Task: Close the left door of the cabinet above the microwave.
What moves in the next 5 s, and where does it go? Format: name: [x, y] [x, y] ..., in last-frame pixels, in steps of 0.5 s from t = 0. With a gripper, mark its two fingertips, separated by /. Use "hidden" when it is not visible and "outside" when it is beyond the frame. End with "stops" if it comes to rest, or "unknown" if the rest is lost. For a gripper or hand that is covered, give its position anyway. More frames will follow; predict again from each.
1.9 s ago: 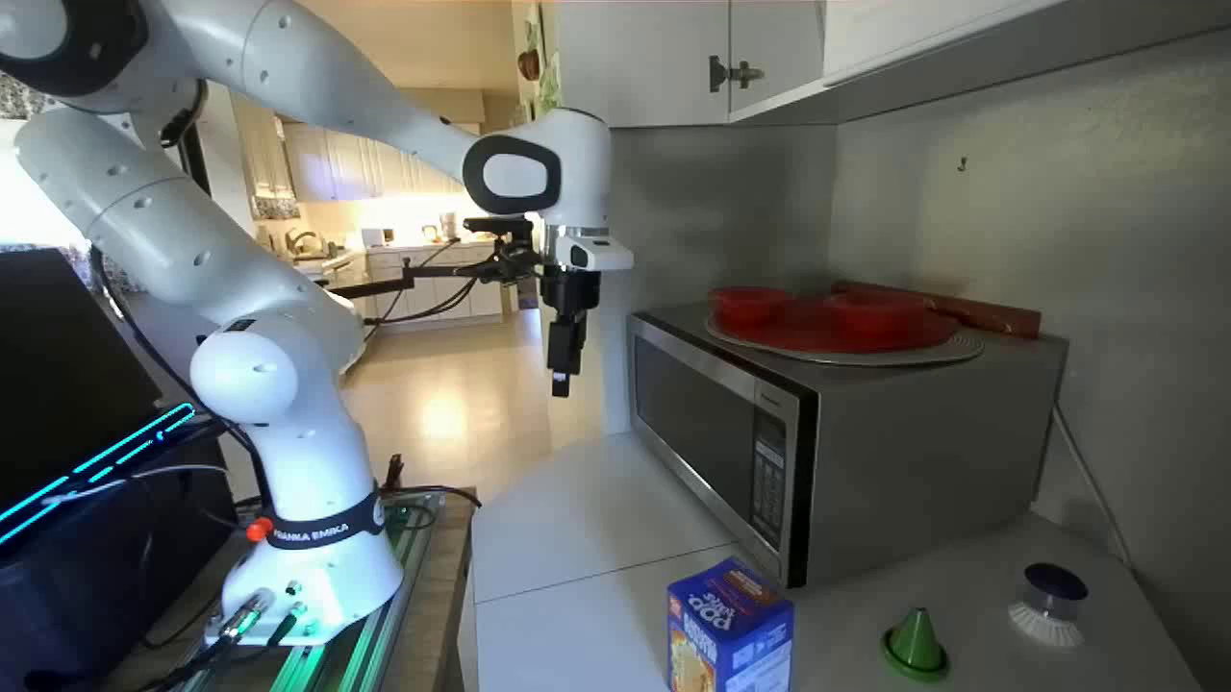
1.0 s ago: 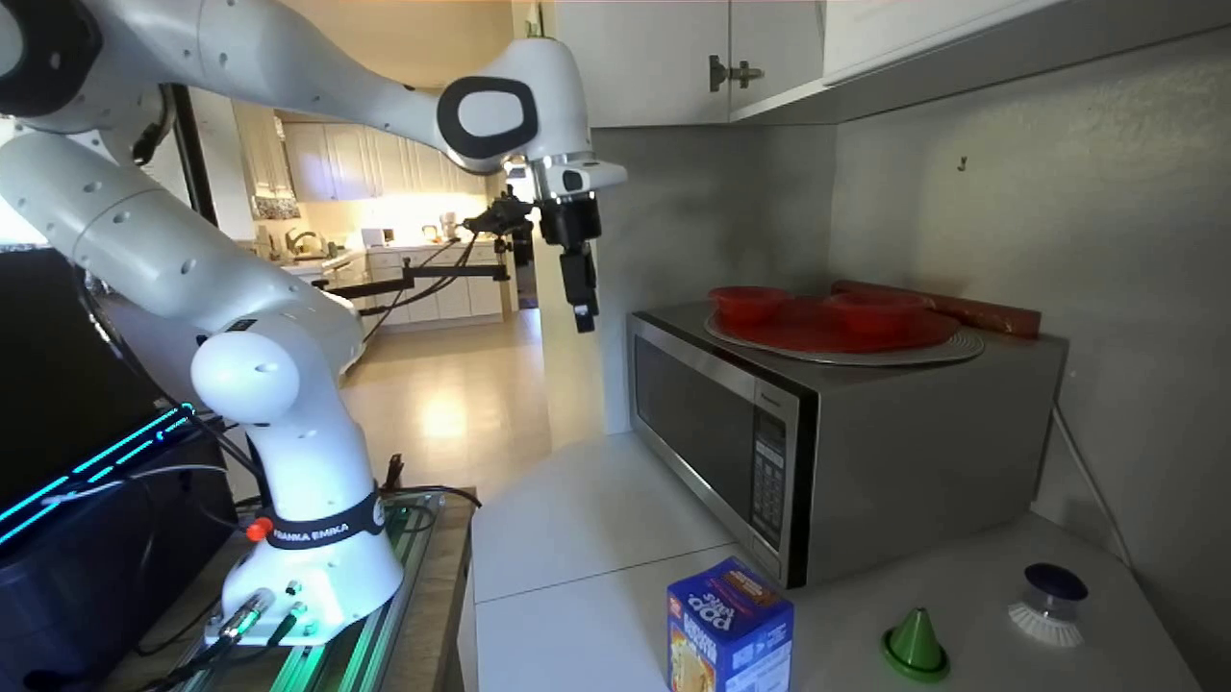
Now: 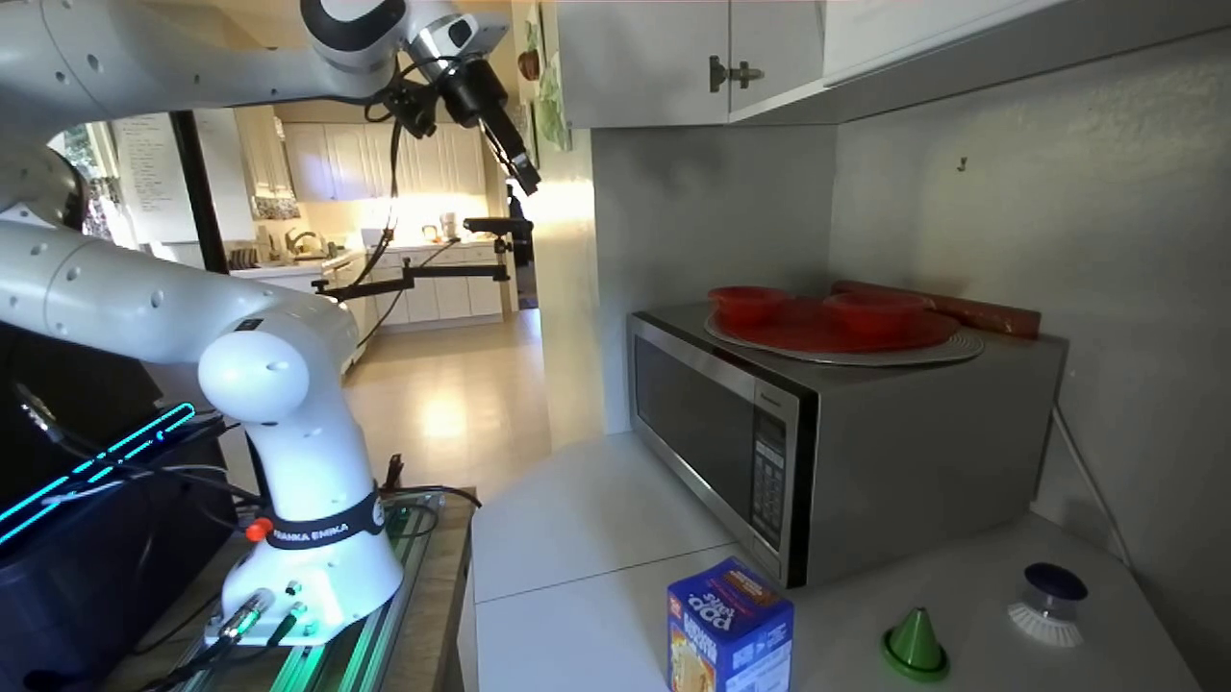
gripper: [536, 183]/[536, 193] [559, 104]/[556, 132] outside/[549, 51] outside/[550, 50] outside/[561, 0] outside outside outside outside outside outside

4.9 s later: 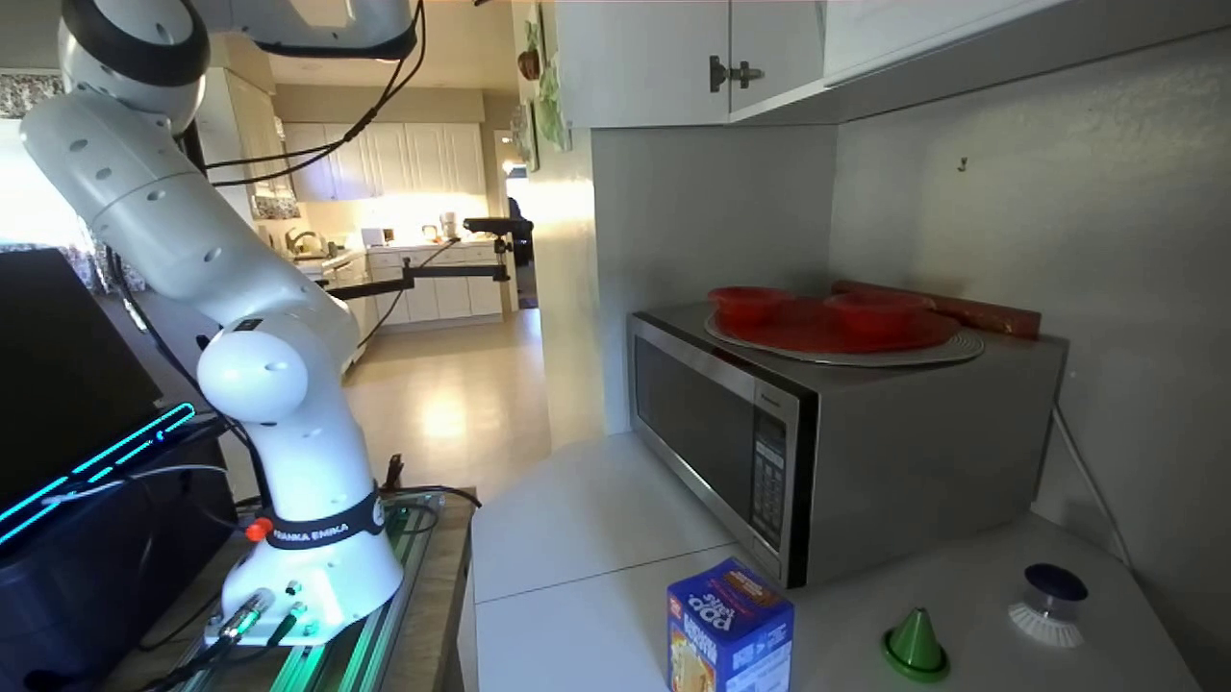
white cabinet door: [642, 62] [642, 62] [642, 62] [643, 62] [646, 61] [654, 59] [669, 57] [685, 55] [695, 53] [704, 52] [723, 51]

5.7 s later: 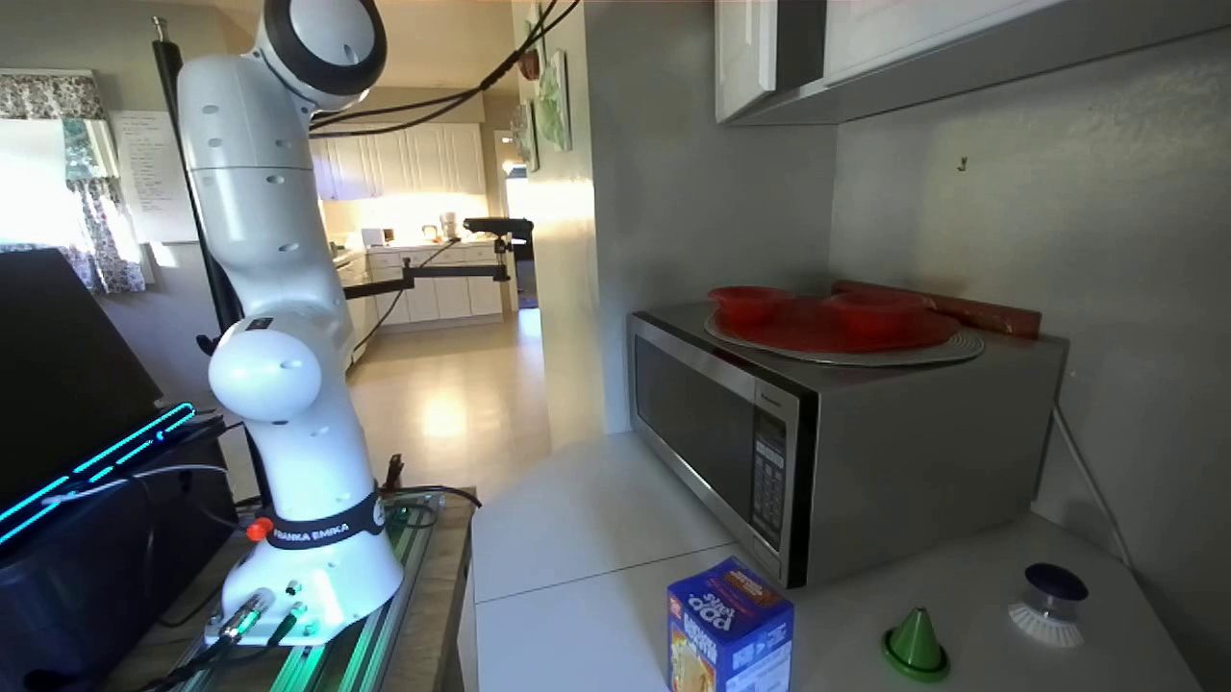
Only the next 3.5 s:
gripper: outside outside outside [707, 22]/[706, 22] [671, 137]/[663, 147] [626, 241]/[596, 261] [570, 287]/[539, 298] [537, 281]/[520, 283]

